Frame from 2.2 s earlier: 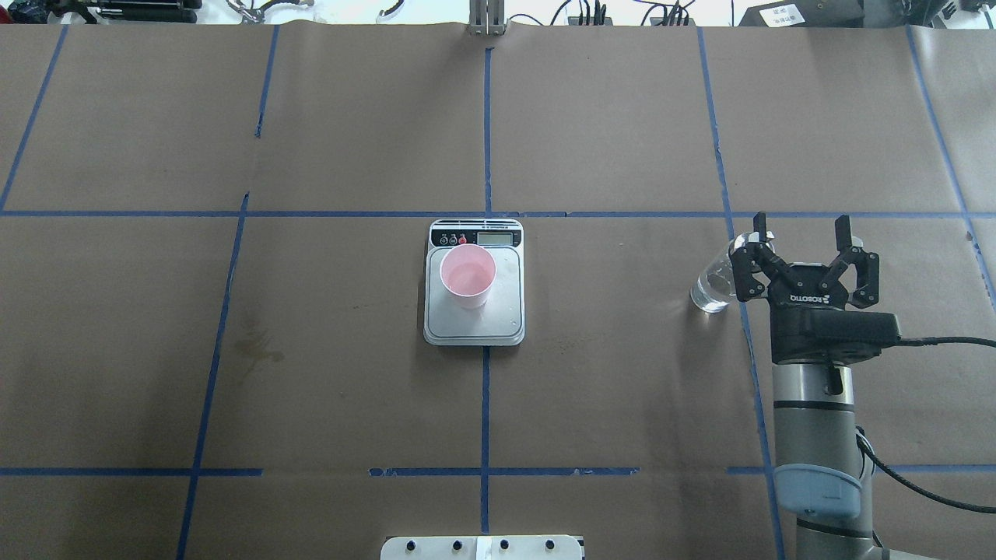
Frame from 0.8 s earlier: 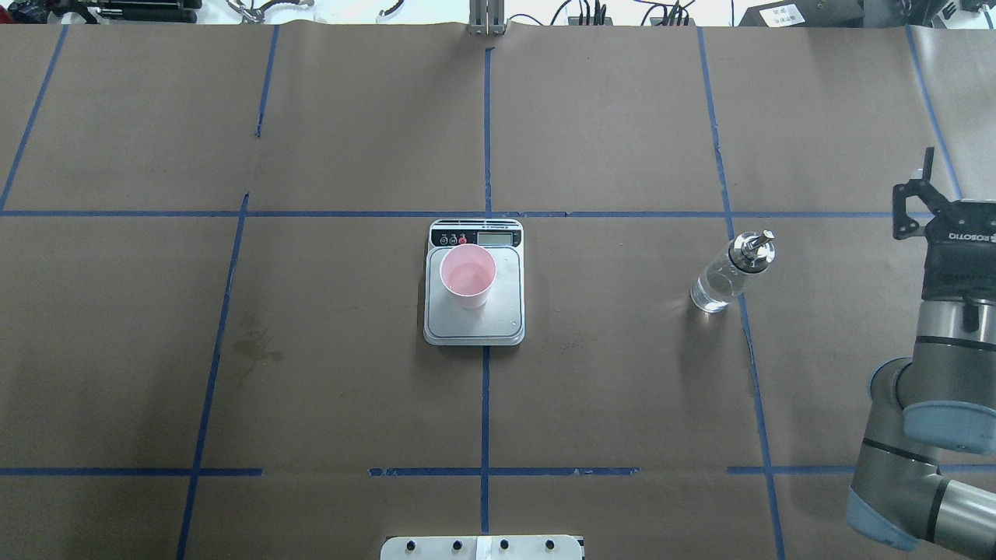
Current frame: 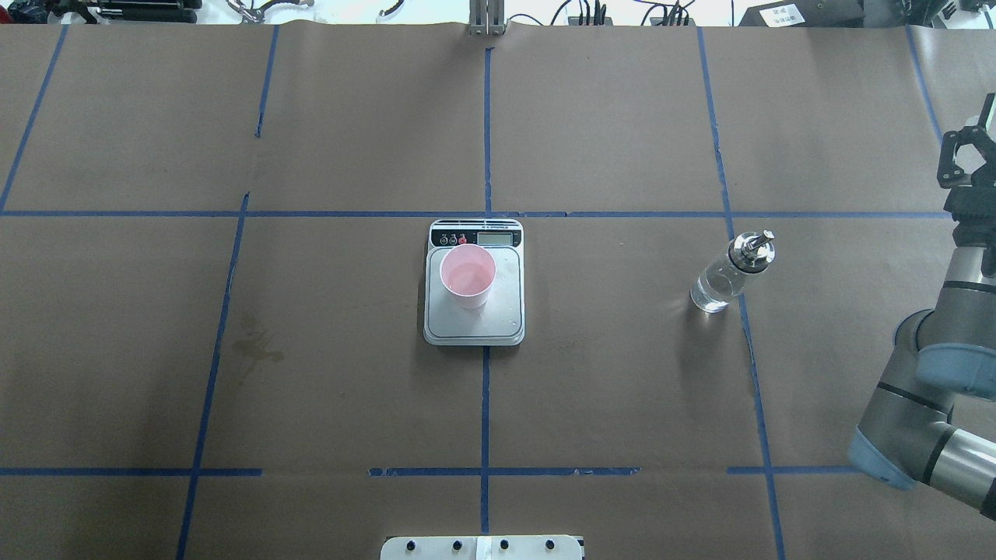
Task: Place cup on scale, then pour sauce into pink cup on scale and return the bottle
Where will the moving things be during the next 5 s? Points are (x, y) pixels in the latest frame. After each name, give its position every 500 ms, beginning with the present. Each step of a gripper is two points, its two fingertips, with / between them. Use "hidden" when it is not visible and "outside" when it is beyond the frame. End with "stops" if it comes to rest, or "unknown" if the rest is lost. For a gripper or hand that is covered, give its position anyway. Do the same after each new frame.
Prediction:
black two-finger gripper: (991, 95)/(994, 107) (987, 82)/(994, 96) (972, 72)/(994, 87) (977, 101)/(994, 118) (994, 128)/(994, 148) (942, 131)/(994, 152) (900, 139)/(994, 159) (880, 152)/(994, 169) (868, 162)/(994, 175) (856, 173)/(994, 180) (845, 182)/(988, 182)

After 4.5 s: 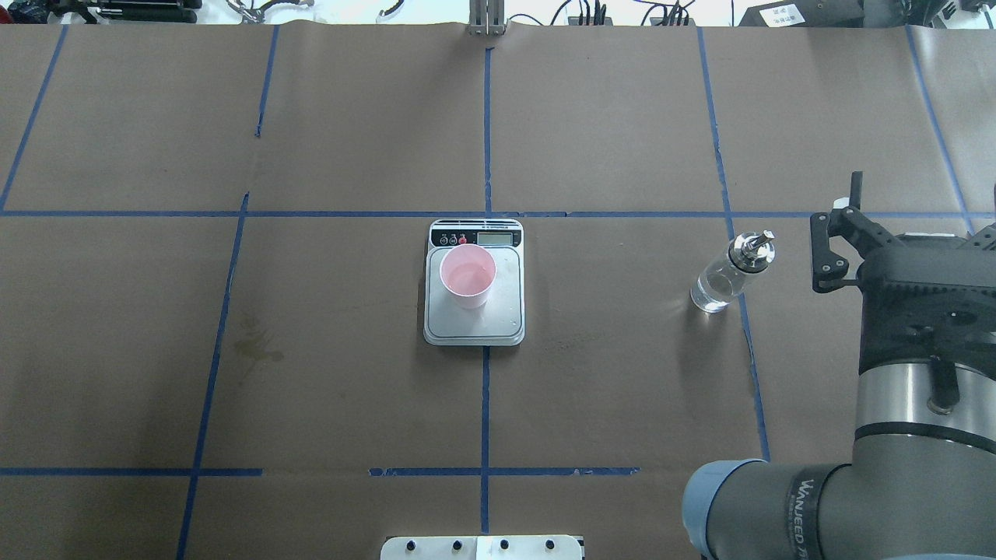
black two-finger gripper: (856, 173)/(994, 180) (845, 182)/(988, 182) (836, 188)/(981, 181) (842, 169)/(988, 153) (848, 150)/(994, 124) (840, 100)/(989, 73) (831, 47)/(981, 19) outside outside outside outside

